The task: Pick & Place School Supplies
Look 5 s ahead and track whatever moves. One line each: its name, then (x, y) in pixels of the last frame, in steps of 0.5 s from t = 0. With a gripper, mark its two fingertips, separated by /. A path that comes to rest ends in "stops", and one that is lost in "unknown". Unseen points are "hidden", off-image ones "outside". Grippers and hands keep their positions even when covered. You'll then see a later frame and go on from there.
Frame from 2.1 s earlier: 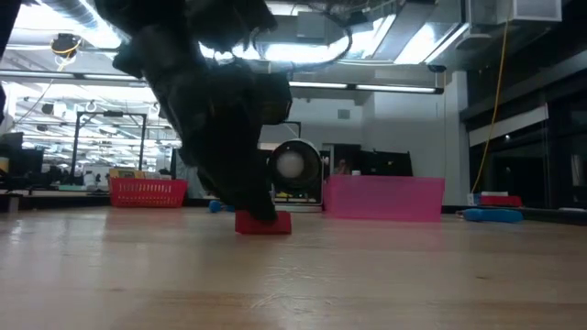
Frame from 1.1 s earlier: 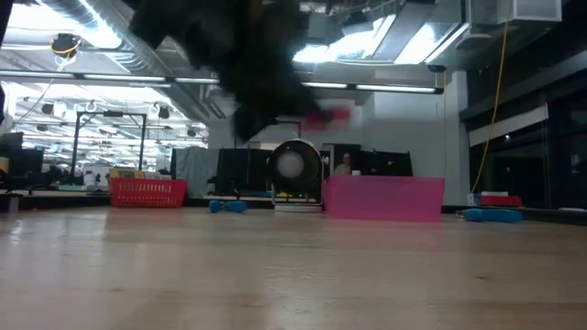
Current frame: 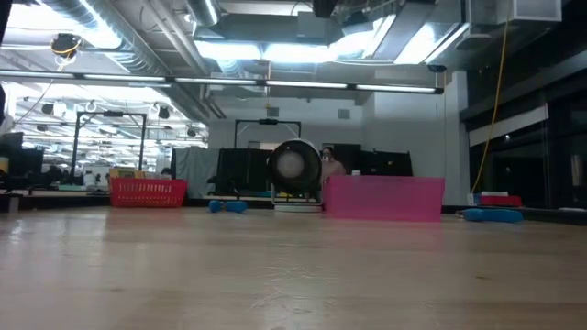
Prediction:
robot's left gripper: outside outside outside outside outside outside (277, 17)/outside (244, 42)/(259, 29) (244, 43)/(259, 30) (247, 73)/(260, 59) (251, 86)/(266, 71)
robot's right gripper: outside outside outside outside outside outside outside outside outside (497, 86)/(515, 95) (506, 150)/(532, 154)

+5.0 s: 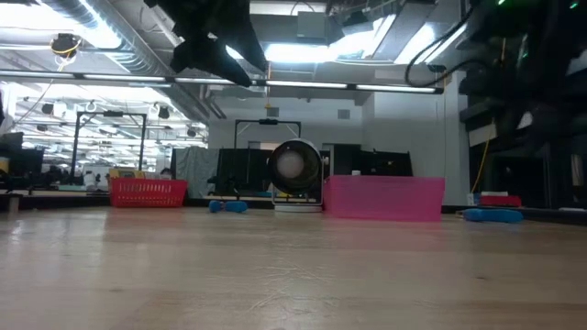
thick blue pen: (491, 215) (491, 215) (491, 215) (490, 215) (481, 191) (454, 162) (418, 169) (382, 177) hidden hidden hidden
blue scissors: (227, 206) (227, 206) (227, 206) (227, 206) (227, 206) (227, 206) (227, 206) (227, 206) (227, 206) (227, 206) (235, 195)
robot's left gripper: (251, 86)/(266, 71) (263, 75)/(278, 57) (274, 64)/(288, 43) (277, 55)/(290, 31) (274, 41)/(288, 16) (274, 42)/(287, 18) (275, 43)/(288, 17) (274, 43)/(288, 17) (238, 92)/(257, 79) (212, 159)/(231, 155) (201, 209)/(224, 209)
robot's right gripper: (506, 150)/(532, 154) (494, 191)/(519, 190) (498, 206)/(523, 204) (505, 223)/(526, 220) (535, 210)/(539, 209) (445, 147)/(448, 149) (387, 157)/(390, 158) (386, 185)/(392, 186) (367, 121)/(386, 130) (380, 37)/(394, 53) (388, 9)/(402, 30)

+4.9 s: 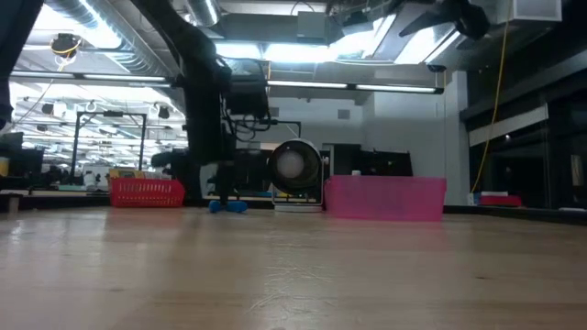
blue scissors: (227, 206) (267, 149) (307, 92) (345, 61) (370, 114) (375, 134) (366, 149) (372, 155) (379, 178) (381, 212) (381, 212)
robot's left gripper: (200, 206)/(222, 207) (202, 209)/(221, 209) (219, 211)/(222, 211) (340, 74)/(343, 70) (369, 112)/(371, 110) (361, 148)/(364, 146) (355, 153)/(359, 152) (354, 167)/(357, 166) (362, 158)/(376, 154) (413, 69)/(423, 65) (334, 54)/(337, 49)
robot's right gripper: (387, 14)/(401, 34) outside/(406, 22) outside/(414, 6) outside outside outside outside outside outside outside outside

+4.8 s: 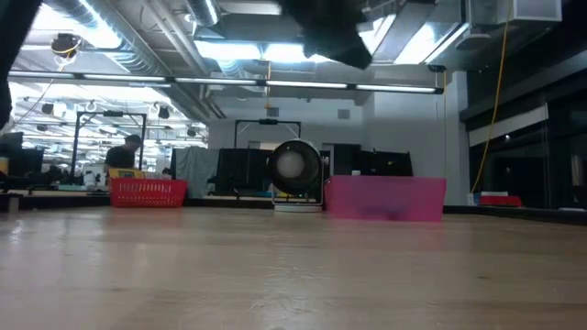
robot's left gripper: (371, 65)/(375, 61) (262, 59)/(263, 53) (210, 77)/(209, 72) (173, 97)/(170, 93) (164, 96)/(162, 93) stops
robot's right gripper: outside outside outside outside outside outside/(371, 19) outside (432, 11)/(416, 30) (464, 12)/(445, 28) (489, 26)/(468, 43) (480, 55)/(462, 69)

